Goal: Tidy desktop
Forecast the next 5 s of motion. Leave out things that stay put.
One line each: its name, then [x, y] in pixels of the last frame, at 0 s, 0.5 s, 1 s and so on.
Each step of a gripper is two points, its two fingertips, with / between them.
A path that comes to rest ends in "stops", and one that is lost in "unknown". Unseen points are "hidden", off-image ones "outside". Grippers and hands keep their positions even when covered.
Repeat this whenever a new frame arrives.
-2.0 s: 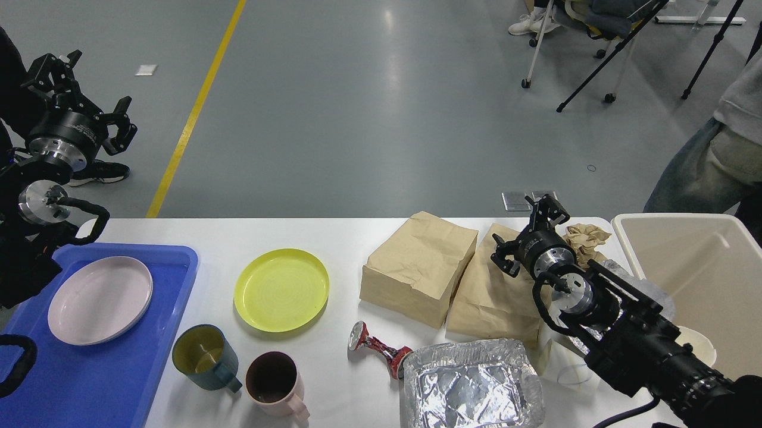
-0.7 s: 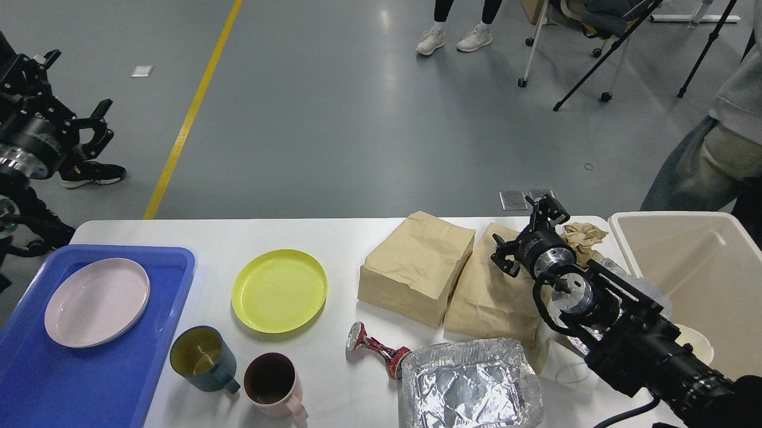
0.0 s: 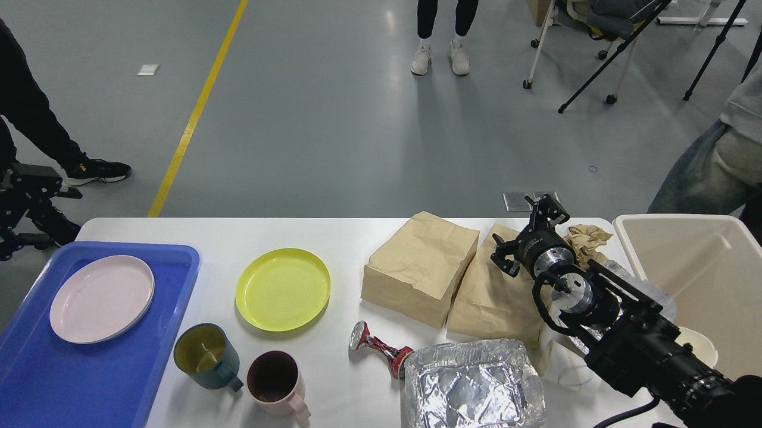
dark teal mug: [206, 358] [206, 358] [206, 358] [206, 358] [206, 358] [206, 358] [206, 358] [206, 358] [180, 352] [134, 339] [88, 325]
robot's left gripper: [70, 195]/[37, 235] [76, 246]/[17, 269] [130, 281]/[72, 291] [185, 331]/[130, 337] [205, 353]/[151, 354] [201, 345]/[149, 346] [203, 353]/[167, 353] [190, 364]/[178, 364] [182, 361]/[182, 361] [159, 310]/[159, 310] [63, 319]/[63, 319]

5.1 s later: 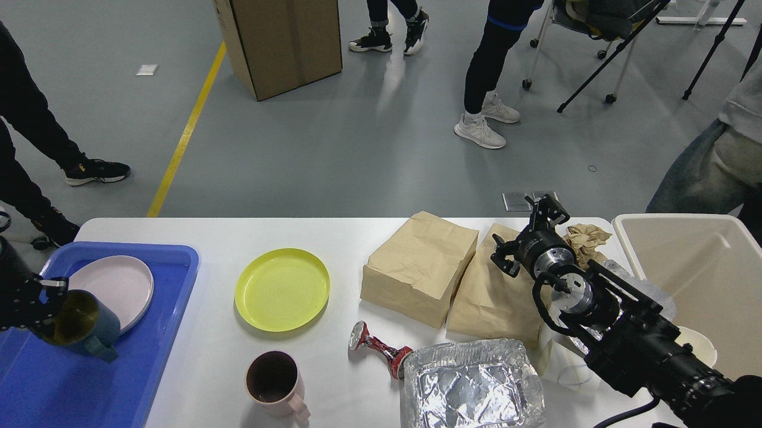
dark teal mug: [82, 323] [35, 354] [20, 381] [19, 388] stops
robot's left gripper: [50, 326]/[50, 326] outside outside outside [17, 359]/outside [94, 246]/[37, 258] [226, 240]/[175, 236] [273, 308]/[225, 296] [273, 361]/[225, 349] [272, 362]/[226, 352] [277, 373]/[248, 367]

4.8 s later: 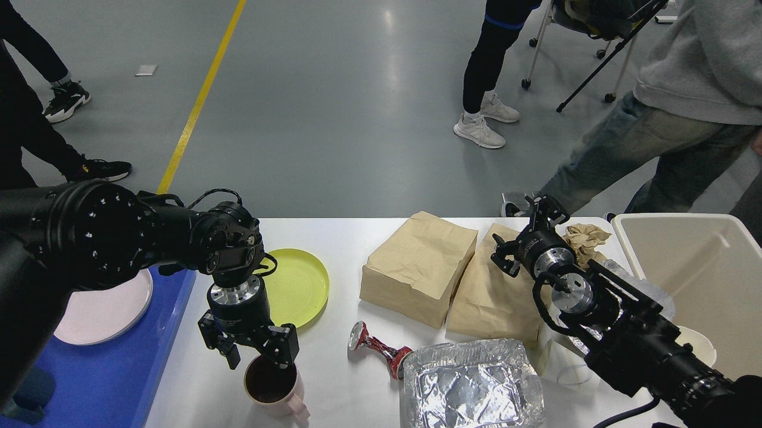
pink mug: [276, 385] [278, 385] [270, 360] [201, 318] [86, 325] [89, 368] [87, 382] stops
robot's left gripper: [281, 372]/[246, 365] [259, 372]/[259, 372] [255, 357]/[255, 357] [192, 309]/[192, 309] [43, 342]/[43, 342] [53, 378]/[49, 379] [84, 364]/[29, 379] [125, 291]/[69, 300] [151, 236]/[92, 233] [210, 266]/[162, 264] [238, 291]/[194, 289]

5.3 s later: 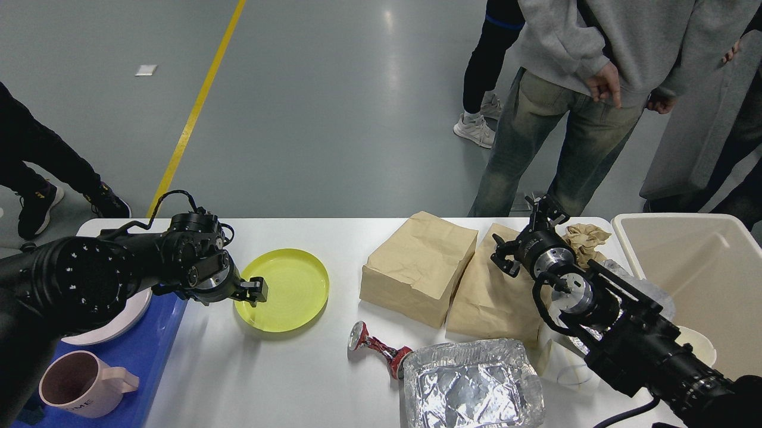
yellow plate: [282, 290] [280, 294] [276, 302] [274, 320] [269, 337] [244, 312] [197, 283] [128, 268] [87, 271] [91, 284] [100, 293]
robot's left gripper: [252, 297]/[210, 296] [253, 318]/[211, 317] [249, 331]/[214, 330] [239, 340]/[229, 340] [227, 349]/[227, 349] [199, 332]/[199, 332] [149, 263]/[149, 263] [63, 296]/[63, 296] [23, 290]/[23, 290] [36, 309]/[35, 309] [58, 296]/[19, 321]

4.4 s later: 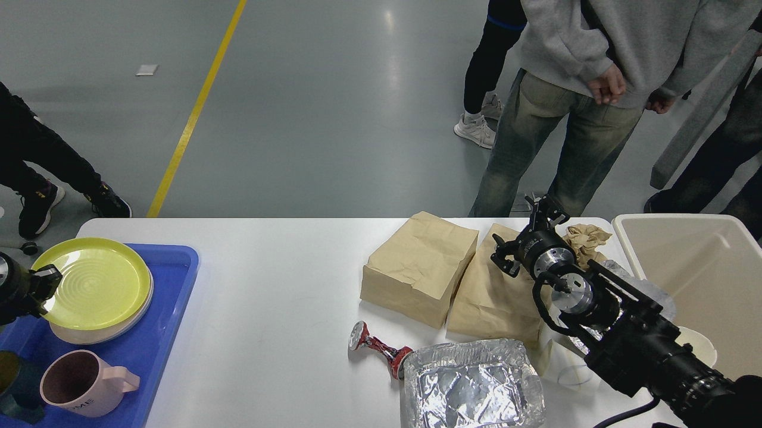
yellow plate: [90, 283] [100, 292] [106, 298] stops
robot's left gripper: [34, 308]/[33, 308] [58, 300]/[24, 322] [53, 264]/[8, 300] outside/[4, 199] outside/[22, 148] [75, 100]/[110, 146] [111, 104]/[153, 141] [101, 96]/[149, 128] [111, 86]/[159, 120] [105, 93]/[157, 124] [124, 135]/[174, 159]

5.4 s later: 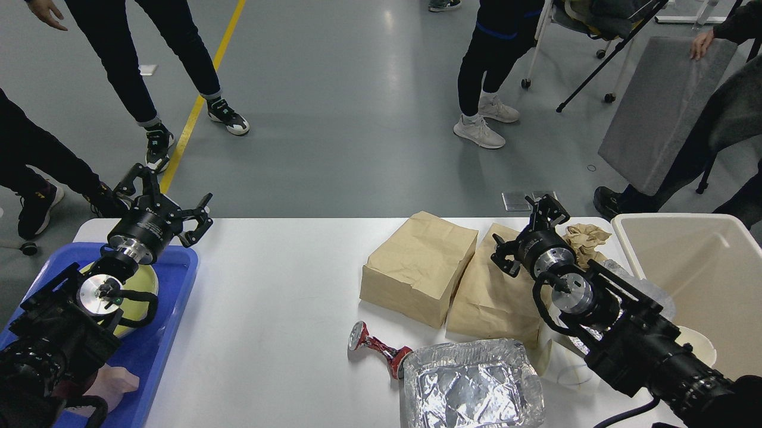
robot's right gripper: [525, 199]/[496, 233] [525, 198]/[496, 233] [525, 198]/[496, 233] [525, 198]/[496, 233] [526, 198]/[497, 233] [566, 181]/[528, 211] [608, 217]/[568, 242] [619, 197]/[578, 223] [573, 136]/[560, 181] [540, 209]/[578, 236] [529, 196]/[580, 204]

